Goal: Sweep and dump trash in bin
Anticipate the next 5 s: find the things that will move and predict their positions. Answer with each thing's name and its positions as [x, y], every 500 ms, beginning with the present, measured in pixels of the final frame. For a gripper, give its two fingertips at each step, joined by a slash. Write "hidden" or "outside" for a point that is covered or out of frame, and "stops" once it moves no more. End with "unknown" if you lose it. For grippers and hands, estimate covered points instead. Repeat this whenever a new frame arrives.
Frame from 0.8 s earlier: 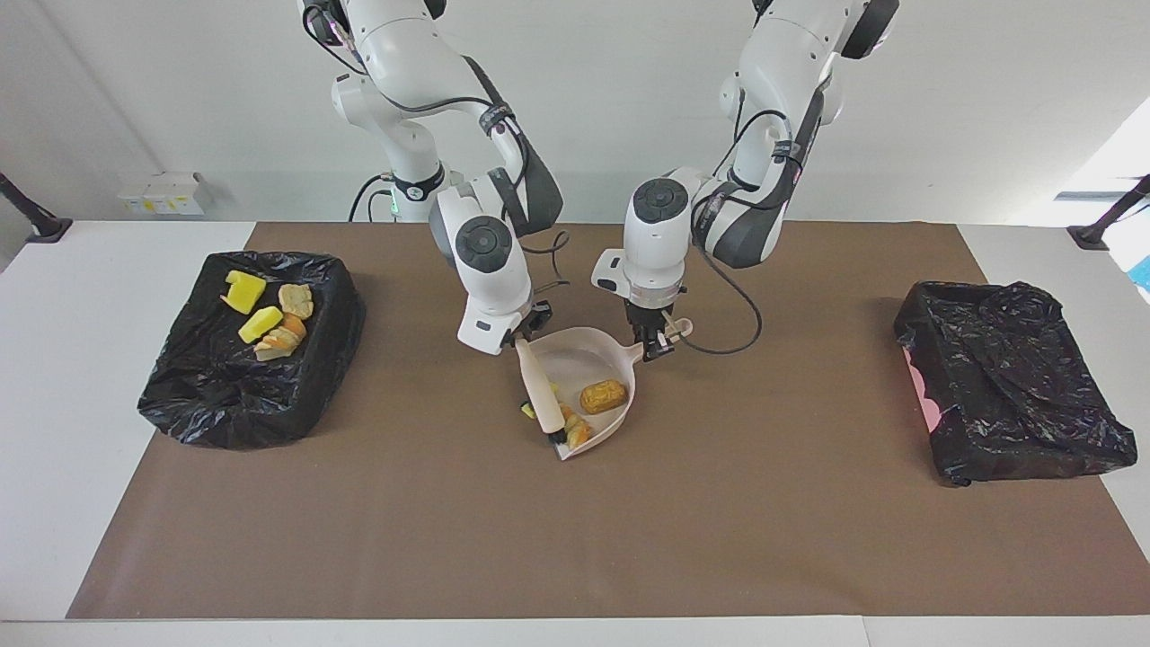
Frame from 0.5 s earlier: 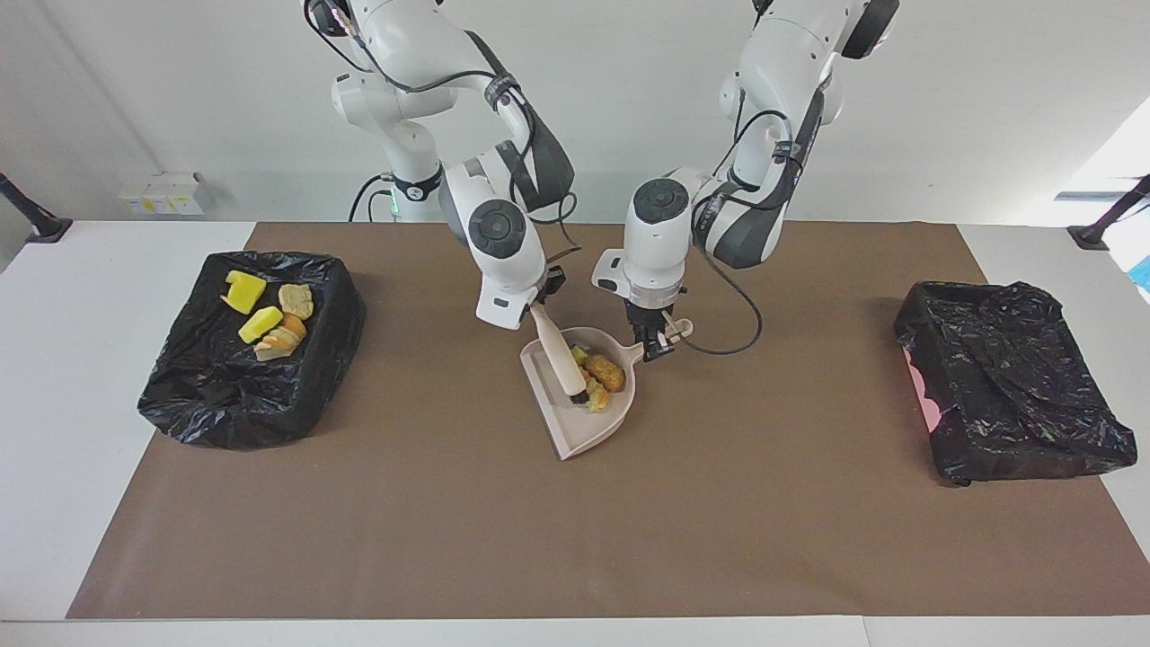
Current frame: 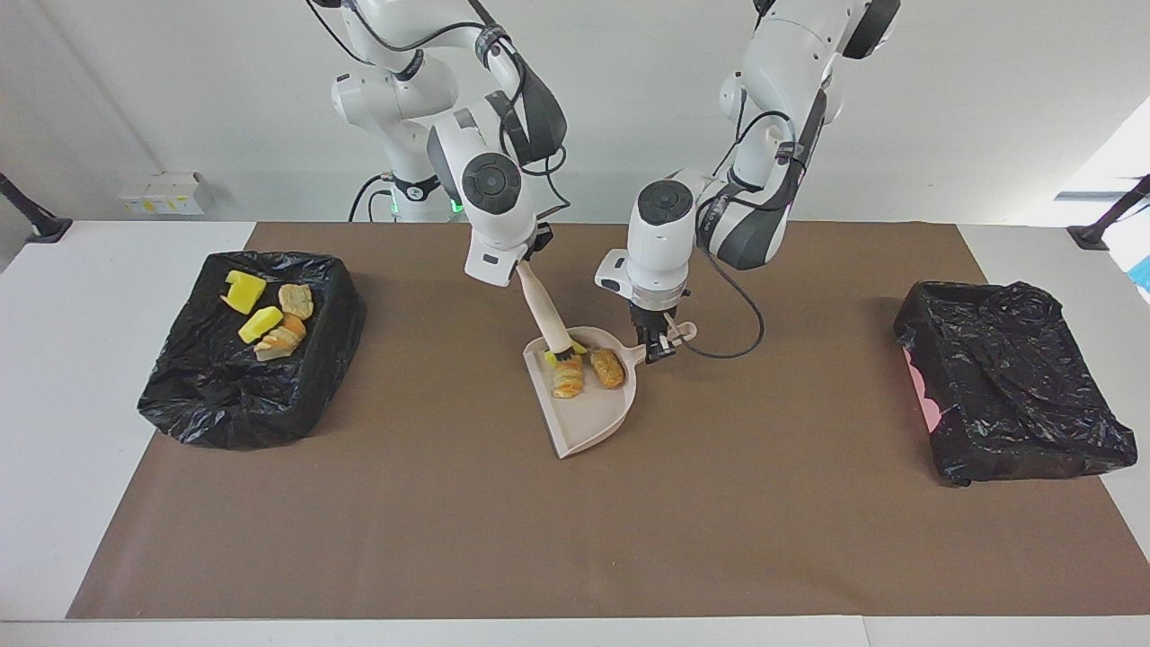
beige hand brush: [544, 311] [529, 313] [528, 304] [563, 289] [615, 280] [636, 277] stops
pale pink dustpan: [586, 385] [609, 385] [654, 377] [753, 348] [929, 305] [1071, 297] [1104, 313] [1109, 311] [1065, 301] [995, 325] [801, 393]
yellow food wedge: [564, 354] [591, 349] [634, 341] [728, 310] [887, 268] [1010, 267] [1041, 288] [1014, 300] [960, 303] hidden [956, 304]
striped croissant: [568, 376] [591, 374] [634, 367] [730, 336] [900, 295] [1029, 292] [1061, 314] [1012, 338] [978, 331] stops
brown bread roll: [607, 367] [633, 370] [676, 364] [777, 335] [949, 289] [1080, 276] [1096, 299] [1055, 316] [1028, 345] hidden [1026, 347]
robot's left gripper: [644, 350]/[651, 362] [665, 355]/[671, 368] [744, 345]/[749, 360] [883, 303]/[891, 318] [1025, 258]/[1040, 271] outside outside outside [1144, 226]/outside [969, 282]/[989, 292] [810, 322]/[830, 327]
robot's right gripper: [512, 263]/[524, 257] [509, 267]/[522, 262] [522, 247]/[536, 246] [578, 227]/[590, 227] [606, 236]/[618, 235] [617, 243]/[642, 243] [611, 242]/[656, 241] [572, 244]/[622, 239] [497, 250]/[554, 239] [391, 271]/[455, 257] [297, 276]/[365, 271]

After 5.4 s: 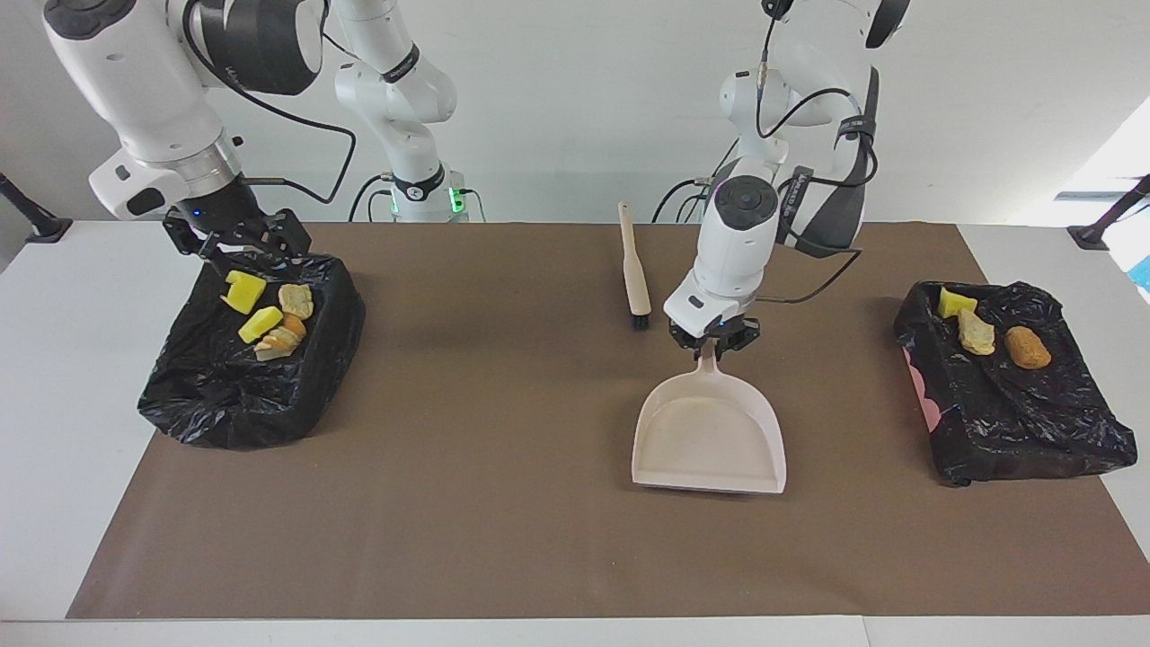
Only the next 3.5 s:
pale pink dustpan: [708, 430] [669, 445] [649, 453] stops
robot's left gripper: [704, 356]/[721, 357] [645, 377]/[663, 376] [632, 389]/[649, 388] [629, 388]/[659, 387] [652, 365]/[706, 361] [758, 288]/[819, 288] [847, 217]/[913, 219] [859, 213]/[925, 214]
robot's right gripper: [233, 272]/[300, 273] [263, 254]/[327, 260] [265, 243]/[328, 248] stops

